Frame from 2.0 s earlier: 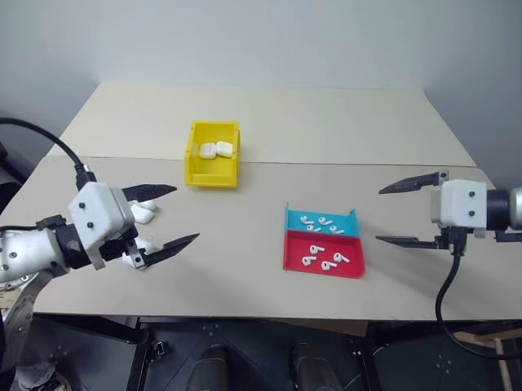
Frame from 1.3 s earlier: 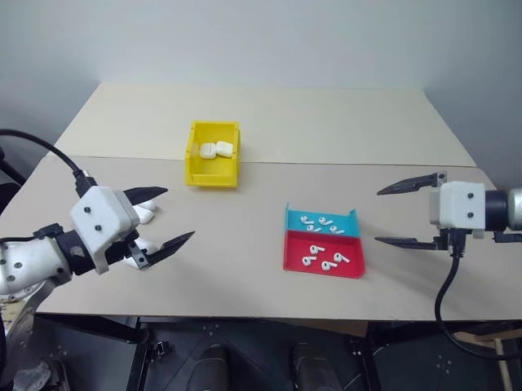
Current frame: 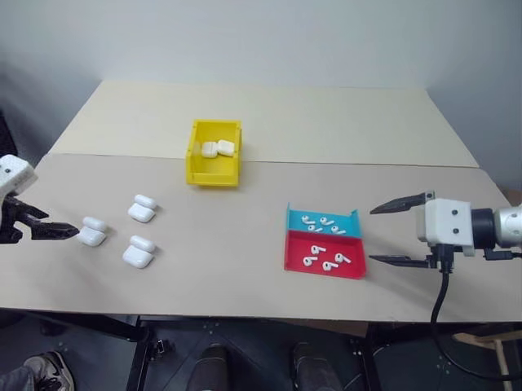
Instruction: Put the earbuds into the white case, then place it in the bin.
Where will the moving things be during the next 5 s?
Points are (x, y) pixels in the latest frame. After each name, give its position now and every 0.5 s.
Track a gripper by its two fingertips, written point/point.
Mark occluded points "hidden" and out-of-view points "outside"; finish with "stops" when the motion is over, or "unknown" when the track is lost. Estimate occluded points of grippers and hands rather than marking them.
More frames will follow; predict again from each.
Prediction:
white earbud charging case: (92, 231) (92, 231) (93, 231) (94, 229) (108, 187) (201, 209) (225, 233) (227, 252) (230, 259) stops
left gripper: (49, 215)/(79, 231) (75, 225)/(100, 239) (82, 228)/(106, 242) (85, 226)/(107, 240) (102, 182)/(125, 203) (196, 198)/(218, 226) (226, 218)/(242, 252) (233, 235)/(243, 273) (236, 241)/(244, 280) stops
right gripper: (369, 213)/(369, 256) (367, 214)/(367, 257) (367, 215)/(366, 258) (368, 214)/(367, 257) (372, 208)/(370, 251) (351, 220)/(353, 256) (336, 237)/(335, 265) (329, 247)/(326, 269) (326, 252)/(324, 269) stops

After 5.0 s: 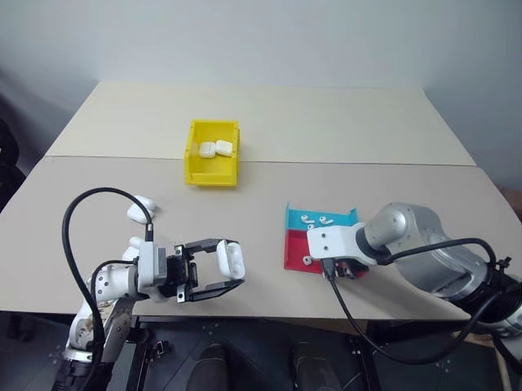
white earbud charging case: (231, 260) (231, 259) (233, 260) (235, 263) (236, 260) (254, 236) (268, 217) (273, 215) (275, 218) (275, 219) (267, 229)
white earbud: hidden hidden hidden hidden (326, 262) (317, 170) (314, 166) (295, 188) (283, 199) (280, 202) (272, 215)
left gripper: (237, 242)/(245, 281) (237, 242)/(245, 280) (238, 243)/(247, 280) (241, 245)/(249, 282) (243, 243)/(251, 281) (262, 218)/(270, 261) (278, 199)/(284, 245) (283, 196)/(289, 243) (282, 200)/(291, 245) (282, 200)/(291, 246) (274, 210)/(284, 255)
right gripper: (325, 256)/(323, 270) (325, 258)/(324, 270) (325, 260)/(324, 270) (325, 261)/(324, 270) (325, 258)/(325, 267) (315, 161)/(309, 177) (308, 155)/(303, 176) (290, 176)/(286, 196) (278, 188)/(275, 208) (275, 191)/(273, 211) (281, 192)/(280, 215)

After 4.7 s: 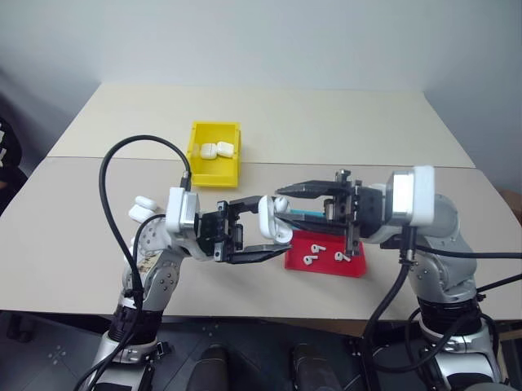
white earbud charging case: (275, 219) (262, 235) (250, 250) (243, 259) (244, 257) (245, 254) (244, 252) (243, 249) (243, 248) (243, 248) (249, 239)
white earbud: (280, 205) (266, 222) (253, 239) (245, 249) (246, 246) (248, 244) (247, 242) (246, 239) (245, 237) (245, 237) (251, 228)
left gripper: (282, 200)/(292, 247) (269, 217)/(278, 260) (256, 233)/(264, 273) (248, 242)/(256, 280) (250, 240)/(258, 277) (251, 237)/(260, 275) (249, 235)/(258, 272) (248, 232)/(256, 269) (248, 231)/(256, 267) (248, 231)/(256, 267) (253, 221)/(263, 259)
right gripper: (275, 191)/(273, 215) (284, 192)/(285, 215) (294, 193)/(296, 214) (300, 195)/(302, 214) (300, 203)/(301, 219) (299, 211)/(300, 224) (299, 212)/(300, 224) (300, 213)/(302, 224) (301, 214)/(303, 223) (301, 214)/(303, 223) (308, 177)/(307, 187)

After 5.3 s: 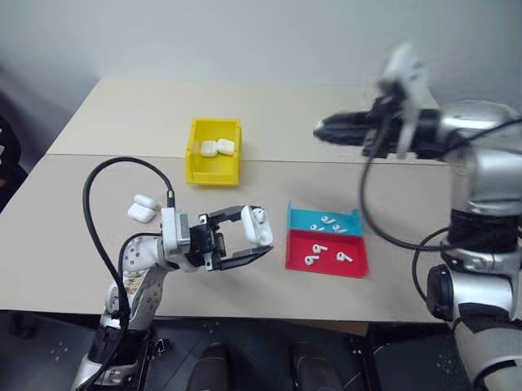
white earbud charging case: (257, 226) (287, 211) (290, 210) (290, 210) (291, 210) (291, 209) (292, 211) (300, 204) (303, 204) (308, 205) (272, 156)
white earbud: (259, 215) (291, 200) (294, 200) (294, 199) (295, 199) (295, 199) (296, 200) (304, 194) hidden hidden hidden
white earbud: (319, 126) (343, 176) (305, 199) (302, 206) (299, 213) (299, 218) (300, 220) (308, 212) (311, 211) hidden hidden
left gripper: (260, 208)/(273, 247) (294, 192)/(304, 235) (297, 192)/(307, 235) (298, 192)/(307, 235) (299, 192)/(308, 235) (299, 192)/(308, 234) (299, 193)/(308, 235) (307, 186)/(316, 226) (308, 184)/(318, 224) (309, 186)/(318, 226) (267, 143)/(285, 170)
right gripper: (320, 122)/(314, 134) (343, 166)/(337, 184) (304, 189)/(299, 208) (301, 197)/(296, 214) (299, 204)/(294, 221) (294, 204)/(290, 231) (316, 195)/(312, 222) (276, 161)/(275, 165) (270, 198)/(270, 203) (285, 195)/(285, 200) (327, 134)/(327, 138)

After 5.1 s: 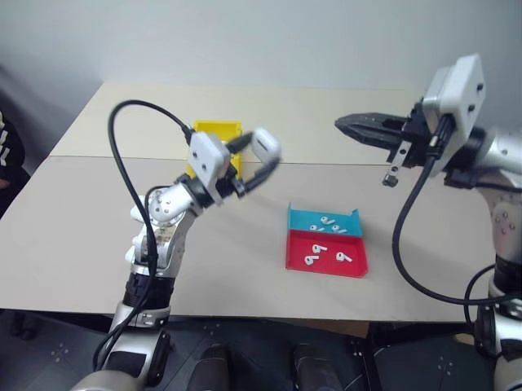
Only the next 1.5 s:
white earbud charging case: (265, 146) (235, 138) (224, 163) (224, 163)
left gripper: (259, 134)/(278, 159) (225, 128)/(247, 143) (214, 152)/(235, 160) (219, 156)/(245, 181)
right gripper: (335, 121)/(335, 125) (337, 152)/(338, 155) (338, 164)/(339, 167) (346, 213)/(346, 217)

